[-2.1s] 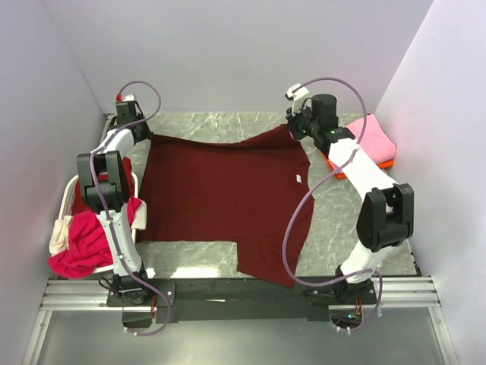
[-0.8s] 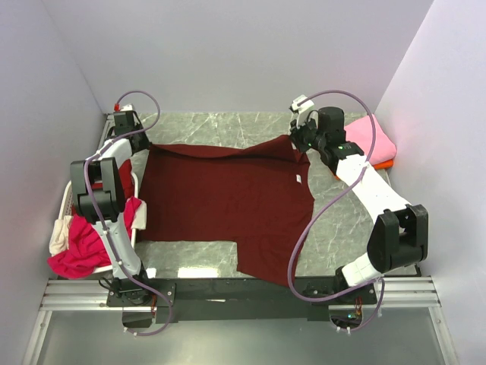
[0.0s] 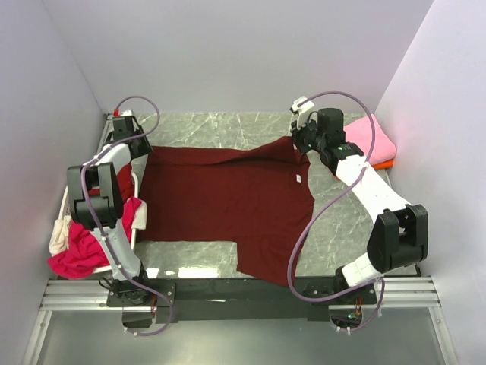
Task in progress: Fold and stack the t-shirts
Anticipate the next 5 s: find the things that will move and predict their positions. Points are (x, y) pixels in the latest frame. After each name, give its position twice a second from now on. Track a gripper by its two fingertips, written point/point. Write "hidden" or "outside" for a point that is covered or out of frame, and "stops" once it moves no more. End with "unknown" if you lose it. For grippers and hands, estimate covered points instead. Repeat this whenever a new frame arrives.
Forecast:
maroon t-shirt: (232, 201) (231, 202) (231, 203) (231, 203) (231, 203) (231, 203) (231, 203) (231, 203) (231, 203) (232, 202) (248, 188)
robot's left gripper: (143, 151)/(150, 149) (128, 125)/(140, 120) (126, 135)/(144, 127) (138, 169)/(155, 164) (137, 169)/(155, 164) (137, 169)/(155, 164) (137, 169)/(155, 164) (139, 170)/(156, 165) (142, 171)/(159, 166) stops
robot's right gripper: (291, 139)/(291, 139) (289, 149)/(289, 149) (278, 207)/(284, 192) (256, 166)/(262, 160) (259, 173)/(265, 169) (262, 173)/(262, 173) (246, 180)/(246, 180) (270, 162)/(275, 158) (299, 160)/(306, 159) (300, 155)/(300, 155) (306, 125)/(313, 123)

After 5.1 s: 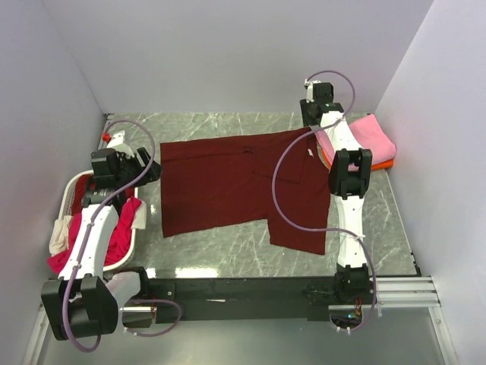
robot's left gripper: (146, 172)/(162, 167) (181, 174)/(198, 184) (185, 212)/(187, 218) (176, 233)/(178, 237) (170, 228)/(173, 233) (167, 227)/(170, 233) (172, 230)/(172, 230) (175, 228)/(175, 228) stops
robot's right gripper: (305, 123)/(315, 121) (290, 142)/(300, 131) (287, 229)/(282, 210) (290, 215)/(288, 196) (291, 215)/(289, 196) (292, 216)/(291, 197) (303, 227)/(300, 208) (324, 250)/(317, 238) (327, 258)/(321, 250) (322, 250)/(322, 250) (320, 248)/(320, 248)

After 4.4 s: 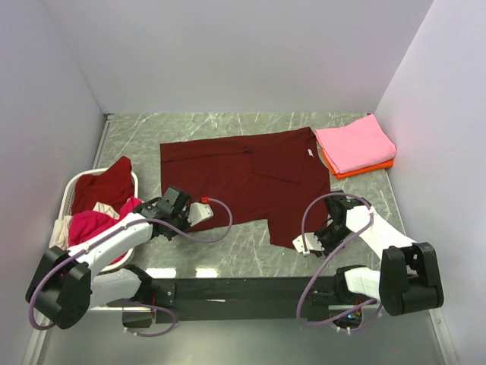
maroon t-shirt: (251, 186) (250, 184) (249, 183) (248, 181) (247, 178) (246, 175) (245, 171) (245, 168) stops
robot's left gripper: (175, 229)/(175, 229) (175, 227)/(175, 227) (175, 224)/(175, 224) (174, 223)/(174, 223) (173, 214)/(173, 214) (172, 202)/(172, 202) (165, 199)/(165, 199) (165, 194)/(165, 194) (165, 192)/(165, 192) (166, 182)/(166, 182) (166, 175)/(166, 175)
robot's right gripper: (323, 253)/(322, 250) (321, 249)/(321, 249) (317, 226)/(317, 226) (315, 206)/(315, 206) (312, 192)/(312, 192) (312, 183)/(312, 183) (315, 167)/(315, 167) (311, 157)/(311, 157) (309, 147)/(309, 147) (306, 141)/(306, 141) (304, 132)/(304, 132)

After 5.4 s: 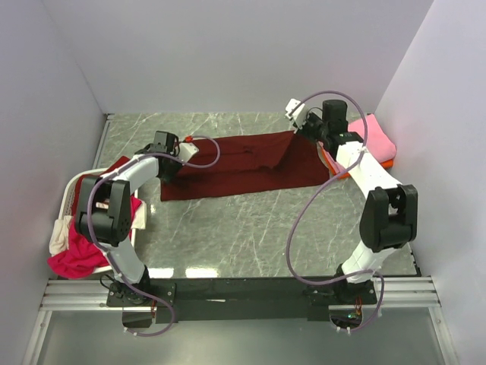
maroon t-shirt: (246, 165) (246, 165) (246, 164) (246, 164) (246, 164) (246, 164) (240, 183) (233, 206) (229, 219) stops
robot's left gripper: (166, 177)/(166, 177) (154, 155)/(174, 170) (144, 155)/(171, 163) (138, 164)/(166, 165) (104, 166)/(135, 159) (104, 167)/(135, 159) (108, 166)/(139, 159) (140, 160)/(168, 161) (208, 147)/(223, 148) (239, 164)/(247, 165) (245, 166)/(245, 166)
robot's right gripper: (301, 128)/(301, 128) (282, 125)/(289, 116) (275, 137)/(281, 127) (244, 190)/(245, 176) (191, 204)/(191, 190) (185, 198)/(185, 195) (195, 212)/(195, 212) (213, 282)/(212, 281) (269, 196)/(276, 173) (285, 185)/(295, 169) (284, 186)/(294, 171)

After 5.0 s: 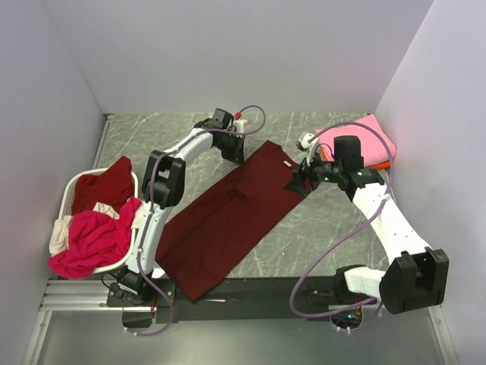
maroon t-shirt: (229, 219) (215, 202) (209, 193) (209, 193) (216, 193) (234, 194) (253, 194) (257, 194) stops
robot's left gripper: (245, 166)/(245, 166) (215, 147)/(215, 147) (176, 131)/(193, 126) (128, 143)/(156, 139) (123, 164)/(151, 160) (138, 163)/(165, 163) (196, 178)/(212, 196) (235, 232)/(235, 259) (237, 252)/(234, 273) (240, 252)/(239, 260) (237, 254)/(237, 258)
robot's right gripper: (285, 186)/(295, 171) (287, 186)/(298, 173) (278, 182)/(290, 179) (245, 185)/(255, 187) (245, 188)/(246, 188) (278, 181)/(278, 181) (298, 179)/(307, 177) (296, 204)/(301, 184) (295, 261)/(286, 243) (294, 260)/(287, 244) (295, 264)/(287, 251)

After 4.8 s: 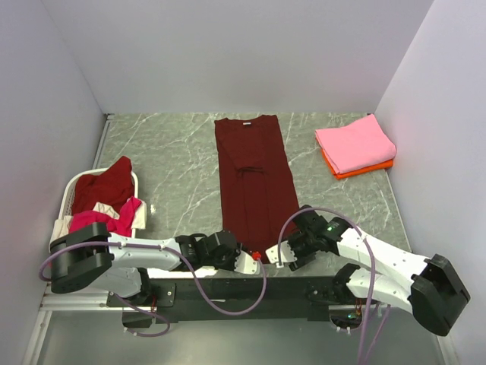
maroon t-shirt: (257, 194) (257, 194) (257, 194) (256, 194) (256, 194) (256, 185) (255, 171) (253, 163) stops
robot's left gripper: (238, 254)/(237, 258) (236, 255)/(236, 259) (235, 256)/(235, 259) (235, 256)/(234, 259) (234, 257)/(234, 260) (234, 254)/(234, 254) (232, 184)/(232, 184) (229, 163)/(229, 163) (214, 132)/(227, 152) (231, 190)/(230, 212) (233, 193)/(232, 208)
robot's right gripper: (295, 259)/(288, 246) (294, 265)/(287, 253) (293, 255)/(292, 252) (294, 266)/(288, 254) (287, 259)/(287, 257) (288, 244)/(288, 244) (283, 183)/(283, 183) (276, 155)/(276, 155) (275, 146)/(283, 135) (284, 199)/(282, 184) (283, 201)/(281, 189)

